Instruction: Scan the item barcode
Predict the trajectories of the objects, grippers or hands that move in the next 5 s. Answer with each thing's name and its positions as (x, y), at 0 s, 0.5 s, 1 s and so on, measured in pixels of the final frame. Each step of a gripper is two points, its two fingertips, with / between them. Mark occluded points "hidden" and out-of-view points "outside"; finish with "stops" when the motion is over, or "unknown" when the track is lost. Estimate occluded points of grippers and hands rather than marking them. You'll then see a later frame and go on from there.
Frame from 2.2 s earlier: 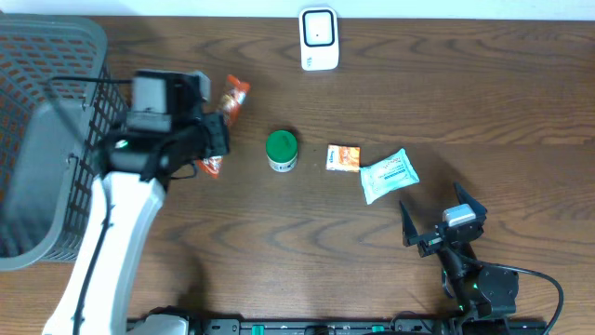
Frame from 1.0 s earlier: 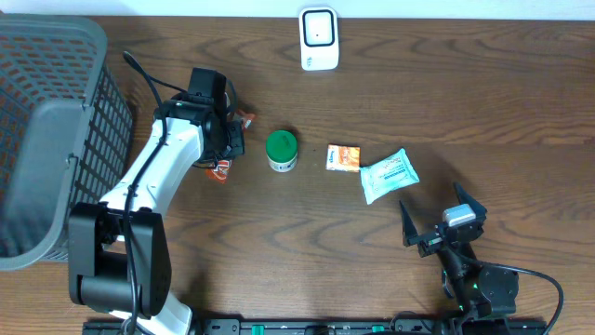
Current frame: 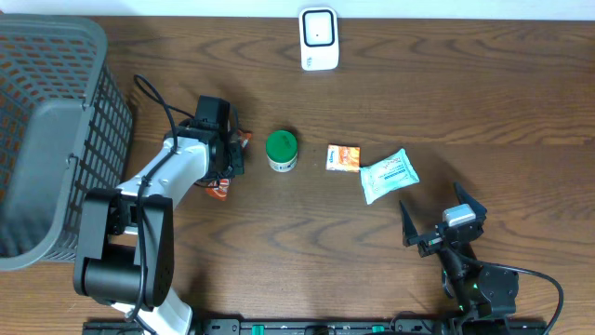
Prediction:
robot's left gripper: (225, 167)/(226, 166) (225, 168)/(227, 168) (225, 168)/(227, 168) (206, 174)/(244, 168) (192, 142)/(236, 134) (159, 128)/(210, 117) (187, 119)/(237, 123) (201, 66)/(256, 94) (98, 52)/(180, 59) (97, 84)/(173, 86) (96, 84)/(172, 86)
robot's right gripper: (402, 202)/(451, 184) (402, 202)/(451, 184) (402, 202)/(451, 184) (402, 202)/(451, 184) (402, 202)/(451, 184) (402, 202)/(451, 184) (402, 202)/(451, 184) (403, 201)/(452, 183) (407, 199)/(457, 182) (384, 217)/(414, 196) (403, 202)/(440, 200)

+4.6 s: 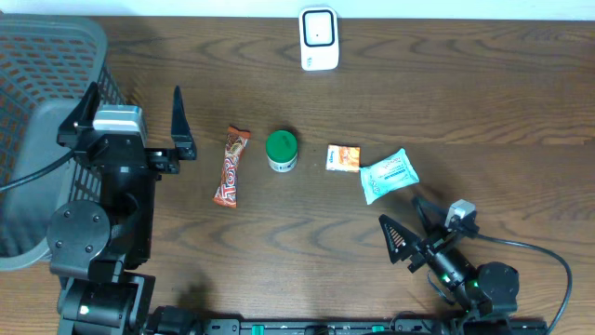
small orange packet: (343, 158) (343, 158) (343, 158) (343, 158) (342, 159) (345, 159) (346, 169) (342, 193) (334, 205) (326, 195) (350, 171)
robot's right gripper: (384, 218)/(413, 201) (404, 191)/(442, 193) (329, 151)/(361, 153) (320, 136)/(360, 139) (327, 153)/(366, 157) (334, 157)/(359, 160) (337, 165)/(356, 167) (329, 189)/(348, 196) (324, 201)/(342, 209) (316, 192)/(335, 199) (345, 169)/(357, 172)

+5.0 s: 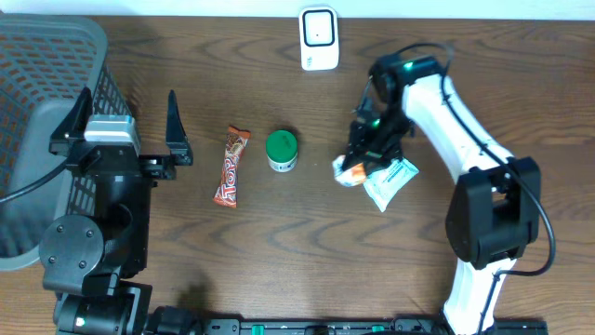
small orange packet: (350, 171) (351, 118) (352, 65) (349, 30) (338, 23) (325, 17) hidden hidden hidden (557, 128) (583, 198)
robot's left gripper: (90, 89)/(168, 90) (91, 89)/(168, 91) (91, 89)/(169, 91) (91, 89)/(169, 91) (93, 91)/(170, 93) (95, 90)/(171, 92) (111, 76)/(183, 80) (104, 74)/(178, 77) (72, 97)/(155, 97) (22, 152)/(117, 147) (16, 158)/(114, 153)
robot's right gripper: (345, 169)/(357, 172) (368, 131)/(378, 132) (363, 61)/(376, 60) (347, 24)/(366, 22) (327, 18)/(343, 15) (313, 16)/(329, 13) (316, 22)/(331, 19) (337, 35)/(346, 33) (473, 78)/(487, 75) (572, 126)/(590, 130) (575, 186)/outside

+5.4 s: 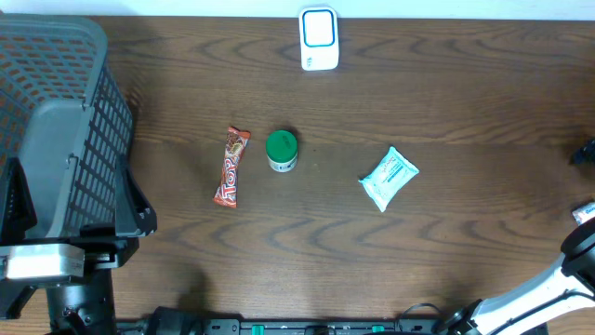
white jar with green lid: (282, 151) (282, 151) (282, 151) (282, 151) (282, 151) (282, 151) (282, 151) (282, 151) (284, 152) (291, 155) (300, 160)
robot's left gripper: (18, 157)/(116, 153) (19, 157)/(116, 153) (20, 157)/(117, 153) (21, 157)/(118, 153) (21, 157)/(118, 153) (21, 157)/(118, 153) (21, 157)/(118, 153) (21, 157)/(118, 153) (13, 176)/(111, 171) outside/(94, 172) outside/(93, 171)
robot's right gripper: (572, 157)/outside (475, 113)/(501, 142) (334, 141)/(371, 151) (276, 131)/(323, 131) (264, 137)/(307, 137) (261, 140)/(304, 143) (260, 141)/(302, 148) (259, 157)/(296, 165) (269, 158)/(297, 165) (273, 158)/(299, 164) (284, 170)/(311, 170)

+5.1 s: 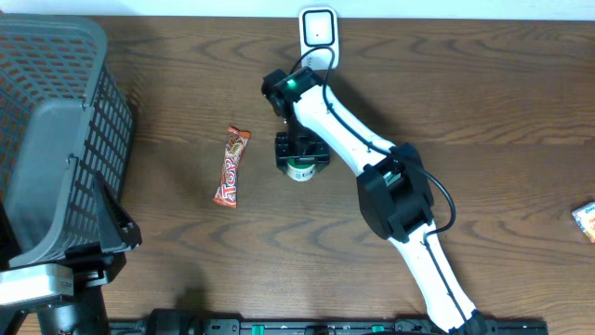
white jar with green lid: (301, 161) (310, 171) (310, 172) (296, 171) (271, 156) (281, 109) hidden hidden hidden hidden hidden
robot's left gripper: outside/(93, 171) outside/(94, 171) outside/(94, 171) (1, 186)/(96, 171) (1, 186)/(97, 171) (2, 185)/(97, 171) (2, 185)/(98, 170) (2, 185)/(98, 170) (7, 184)/(101, 170) (18, 179)/(109, 166) (19, 179)/(109, 166)
robot's right gripper: (288, 173)/(315, 171) (295, 182)/(322, 182) (293, 183)/(319, 183) (282, 180)/(307, 183) (255, 167)/(274, 171) (254, 125)/(281, 118) (310, 62)/(347, 56) (300, 58)/(333, 54) (280, 52)/(310, 48) (293, 16)/(322, 15) outside

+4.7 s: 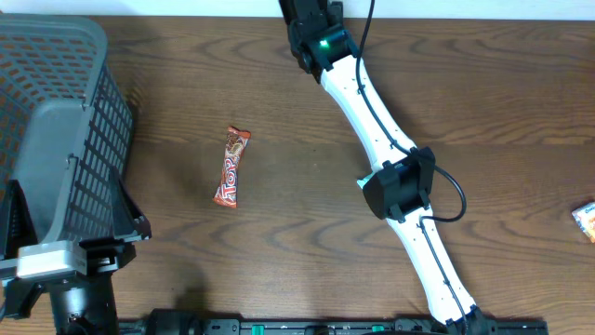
white jar with green lid: hidden hidden (323, 13) (354, 48) (378, 75) hidden hidden (573, 162) (574, 167) hidden (574, 167)
robot's left gripper: (18, 179)/(109, 166) (23, 175)/(112, 163) (24, 174)/(113, 161) (24, 174)/(113, 161) (23, 173)/(112, 161) (19, 174)/(109, 161) (17, 166)/(108, 153) (24, 154)/(113, 142) stops
robot's right gripper: (305, 9)/(333, 8) outside (309, 22)/(334, 18) (334, 47)/(355, 40) (402, 94)/(419, 82) (494, 122)/(519, 123) (542, 154)/(566, 168) (550, 158)/(585, 186) outside (501, 44)/(540, 65) (360, 129)/(408, 128)

